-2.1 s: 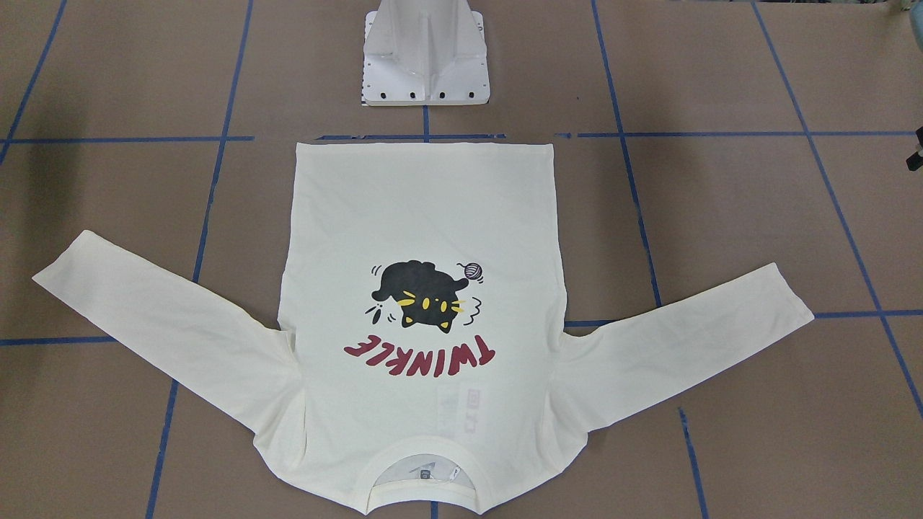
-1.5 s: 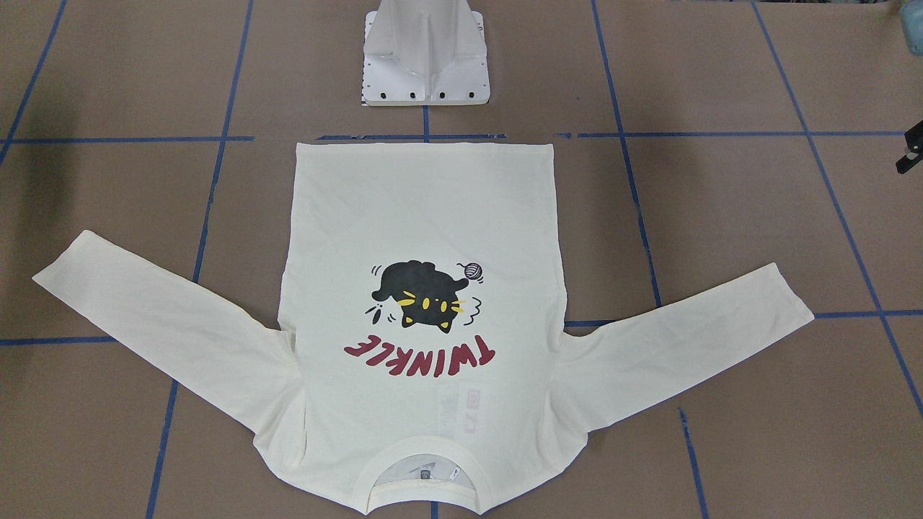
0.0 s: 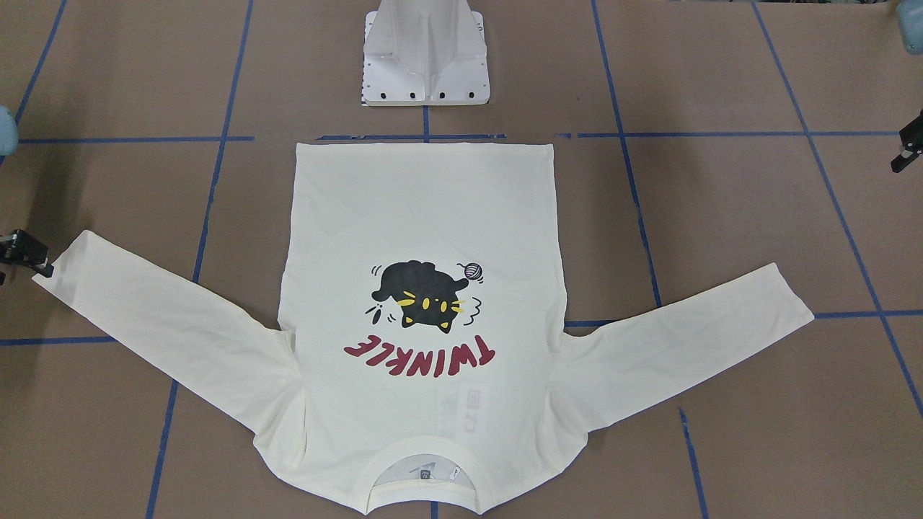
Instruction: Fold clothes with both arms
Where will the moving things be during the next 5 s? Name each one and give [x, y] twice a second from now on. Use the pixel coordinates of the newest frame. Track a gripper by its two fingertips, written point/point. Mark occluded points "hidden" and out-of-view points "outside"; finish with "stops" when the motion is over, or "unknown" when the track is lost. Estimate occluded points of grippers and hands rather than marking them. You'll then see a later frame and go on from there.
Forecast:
robot's right gripper: [51, 273]/[4, 281] [42, 277]/[30, 279] [43, 279]/[43, 279] [51, 275]/[38, 277] [55, 281]/[9, 283] [55, 286]/[12, 286] [56, 286]/[16, 286] [57, 284]/[17, 284] [57, 282]/[21, 282] [48, 280]/[42, 280] [61, 272]/[60, 272]

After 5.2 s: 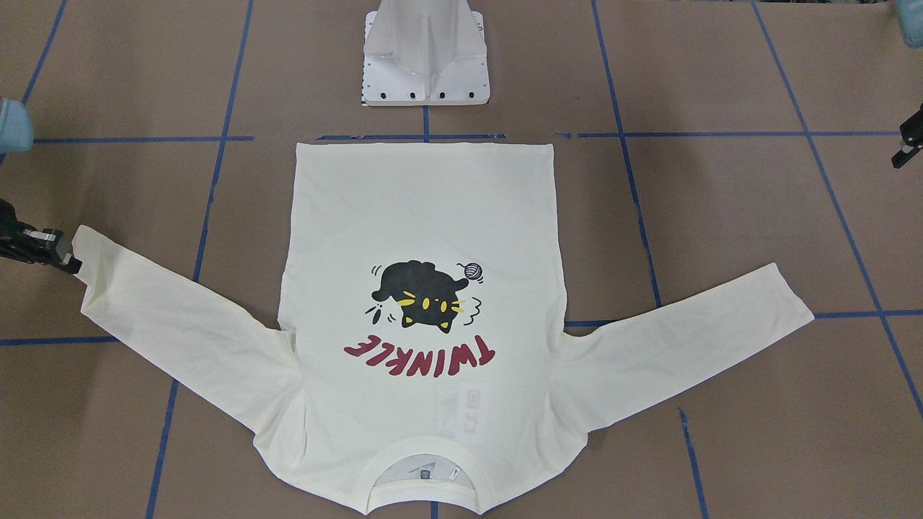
cream long-sleeved shirt with cat print: [425, 329] [437, 330] [449, 331] stops
robot's left gripper: outside/[896, 167] outside/[894, 164] outside/[893, 164] outside/[893, 166] outside/[883, 182] [852, 254]/[808, 247] [823, 297]/[786, 295] [829, 323]/[798, 322] [826, 321]/[801, 320] [814, 318]/[792, 317] [800, 315]/[794, 315]
robot's right gripper: [77, 270]/[77, 270] [183, 266]/[182, 266] [446, 253]/[446, 253] [553, 249]/[553, 249] [586, 250]/[557, 253] [549, 261]/[494, 264] [381, 293]/[330, 294] [326, 293]/[276, 294] stops

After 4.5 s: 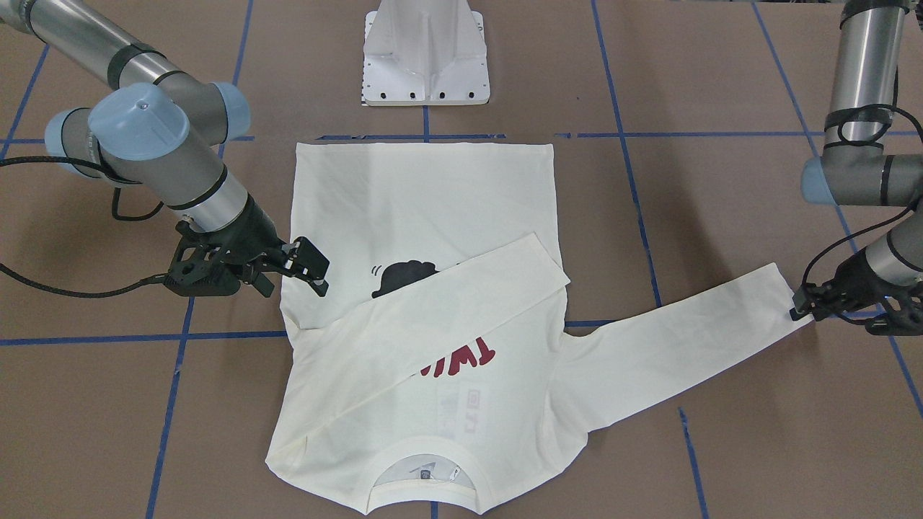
cream long-sleeved shirt with cat print: [456, 332] [454, 332] [452, 332] [441, 332] [432, 331] [428, 330] stops
robot's left gripper: [814, 318]/[792, 317] [798, 315]/[794, 315] [763, 300]/[762, 300] [675, 277]/[674, 277] [459, 256]/[457, 256] [315, 251]/[314, 251] [290, 253]/[287, 252] [279, 254]/[263, 252] [336, 236]/[305, 232] [433, 183]/[406, 175] [453, 178]/[427, 171]
robot's right gripper: [324, 293]/[274, 294] [325, 292]/[275, 293] [315, 295]/[265, 295] [210, 303]/[158, 306] [102, 298]/[48, 303] [85, 294]/[31, 298] [85, 290]/[31, 295] [88, 286]/[36, 291] [166, 252]/[120, 254] [301, 195]/[264, 190] [319, 161]/[288, 153]

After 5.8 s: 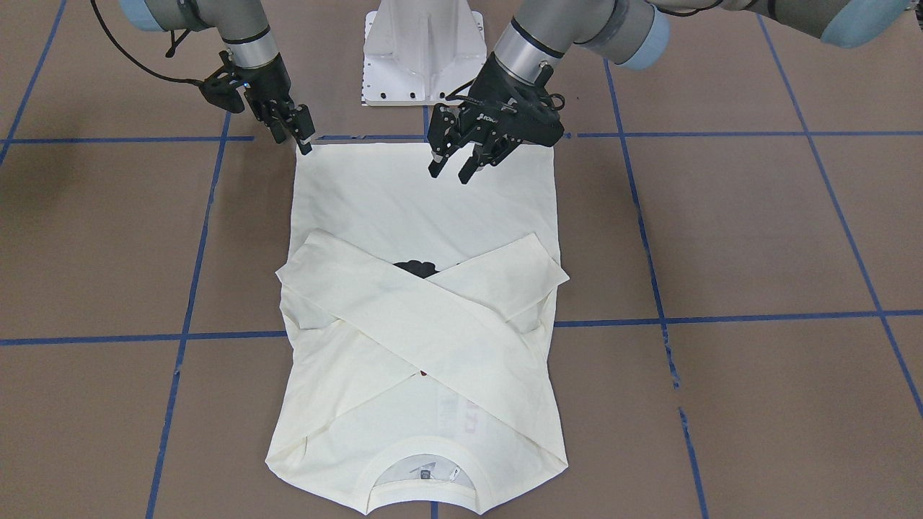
cream long-sleeved shirt with cat print: [421, 329] [421, 329] [421, 329] [421, 328] [421, 328] [419, 325] [417, 323] [417, 323] [416, 313] [415, 296] [413, 279]
robot's left gripper: [459, 182]/[432, 175] [460, 182]/[433, 176] [464, 183]/[436, 177] [472, 183]/[445, 178] [522, 178]/[498, 177] [552, 166]/[530, 172] [552, 144]/[533, 152] [548, 138]/[531, 146] [547, 142]/[534, 147] [536, 140]/[536, 140] [537, 107]/[537, 107]
robot's right gripper: [308, 155]/[284, 144] [313, 151]/[291, 142] [311, 149]/[296, 142] [304, 146]/[303, 146] [300, 137]/[299, 137] [290, 131]/[289, 131] [290, 129]/[290, 129] [290, 129]/[289, 129] [290, 129]/[289, 129] [290, 128]/[289, 128] [292, 105]/[292, 105]

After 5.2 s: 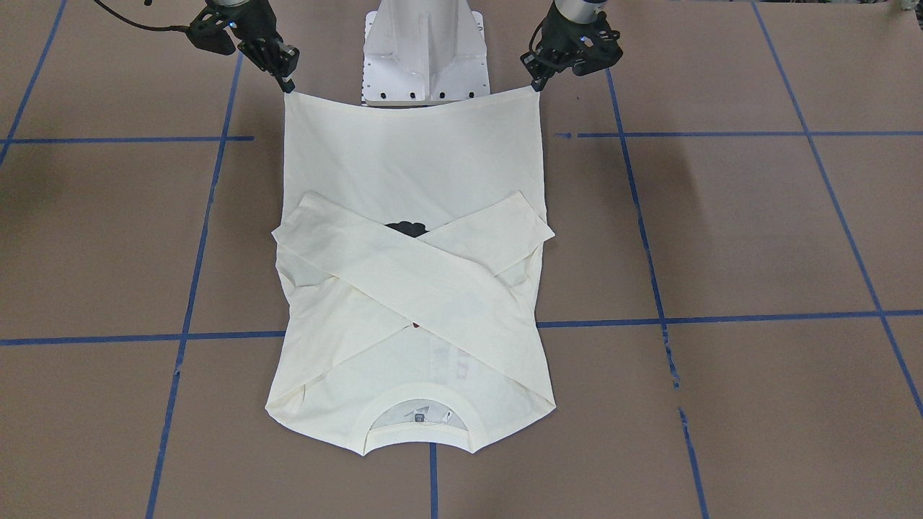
cream long-sleeved shirt with cat print: [412, 272] [414, 262] [412, 291] [411, 318] [412, 325] [412, 329] [412, 329] [412, 329] [412, 329] [412, 329] [402, 311]
robot's left gripper: [535, 90]/[535, 90] [523, 68]/[523, 68] [527, 147]/[526, 147] [550, 250]/[550, 250] [566, 326]/[566, 326] [568, 352]/[568, 352] [579, 354]/[572, 356] [582, 348]/[567, 352] stops
robot's right gripper: [292, 94]/[291, 94] [290, 101]/[290, 101] [274, 169]/[274, 169] [261, 270]/[261, 269] [249, 338]/[248, 338] [252, 360]/[251, 360] [255, 371]/[247, 367] [274, 304]/[252, 293] [287, 247]/[260, 230] [297, 247]/[271, 229] [295, 248]/[284, 240]

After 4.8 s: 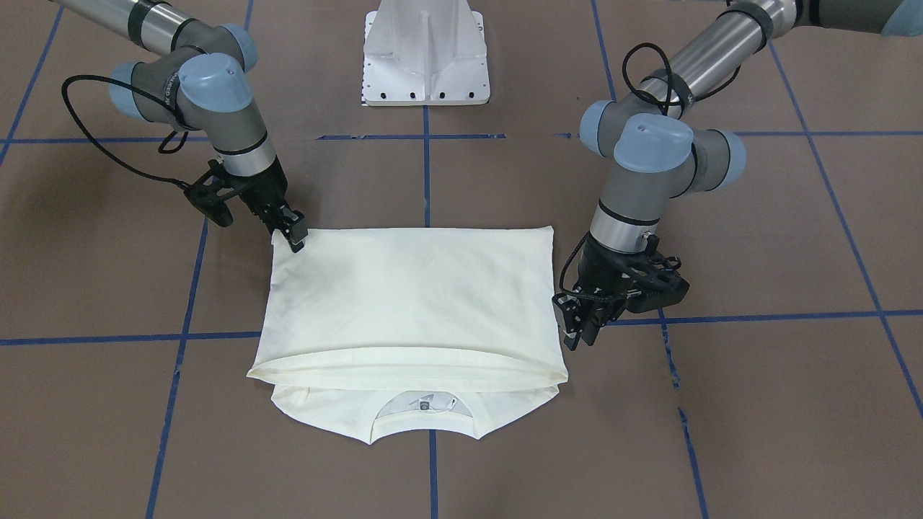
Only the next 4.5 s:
cream long-sleeved shirt with cat print: [412, 329] [387, 286] [362, 244] [343, 211] [342, 205] [341, 200] [340, 198] [360, 215] [389, 241] [403, 297]
robot's left gripper: [585, 344]/[569, 348] [584, 343]/[567, 347] [570, 330]/[553, 333] [542, 272]/[524, 273] [519, 211]/[499, 214] [491, 176]/[469, 182] [487, 187]/[466, 195] [483, 203]/[481, 204] [512, 275]/[510, 276] [489, 392]/[487, 393]
robot's right gripper: [299, 251]/[278, 235] [290, 241]/[287, 240] [283, 166]/[281, 165] [291, 80]/[287, 79] [303, 72]/[279, 64] [296, 163]/[262, 146] [282, 197]/[248, 180] [280, 204]/[245, 187] [278, 210]/[243, 192] [298, 216]/[263, 200]

